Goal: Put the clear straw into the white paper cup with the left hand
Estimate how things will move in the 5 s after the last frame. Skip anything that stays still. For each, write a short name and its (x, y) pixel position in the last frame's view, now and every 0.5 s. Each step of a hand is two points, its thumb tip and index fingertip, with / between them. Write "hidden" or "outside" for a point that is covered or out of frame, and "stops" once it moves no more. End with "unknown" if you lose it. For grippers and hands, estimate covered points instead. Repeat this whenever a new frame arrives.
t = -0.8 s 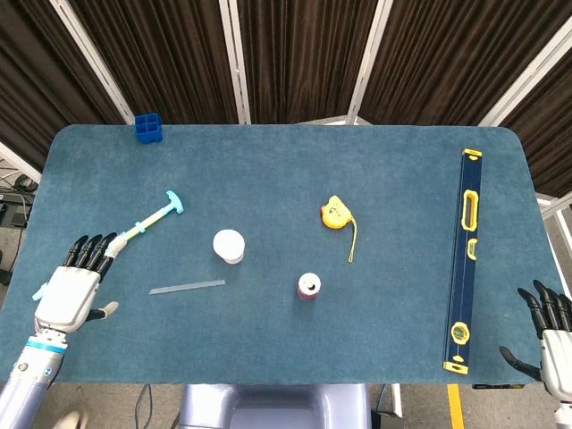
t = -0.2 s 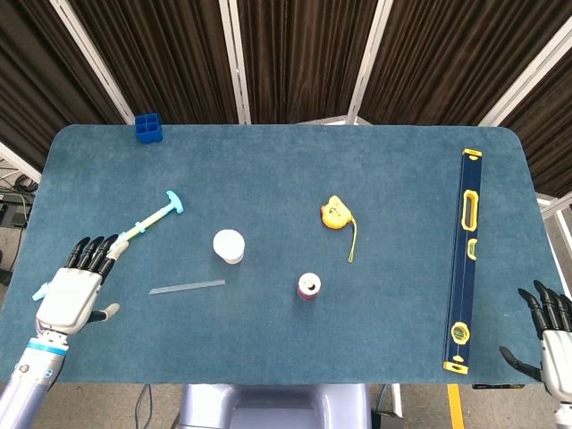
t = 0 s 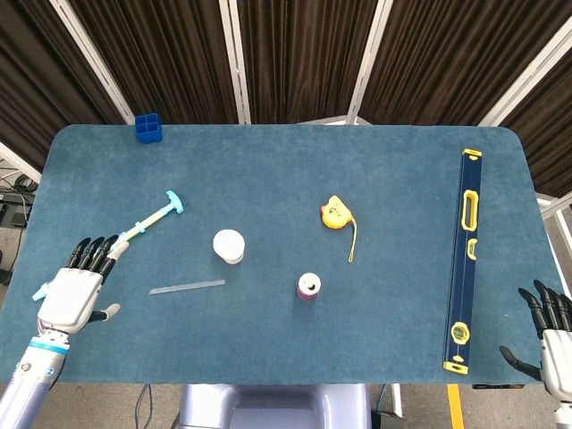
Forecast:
clear straw: (187, 287) (187, 287) (187, 287) (187, 287) (187, 287) (187, 288) (186, 287) (189, 273) (205, 248) (225, 228) (230, 228)
left hand: (119, 306)/(128, 242) (127, 295)/(129, 270) (150, 293)/(151, 282) (168, 293)/(170, 280) (178, 293)/(181, 278) (184, 294)/(186, 282) (184, 291)/(187, 282) (190, 276)/(192, 268) (207, 253)/(209, 244) (225, 234)/(225, 223) (229, 235)/(229, 224)

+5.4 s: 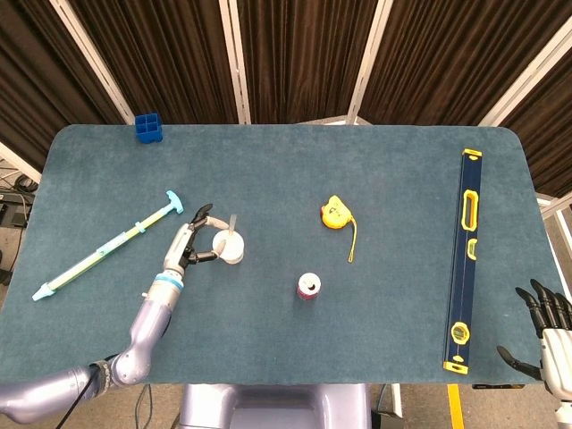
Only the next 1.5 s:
left hand: (224, 241)/(228, 227) (213, 251)/(215, 223) (176, 282)/(182, 238) (131, 311)/(146, 253)

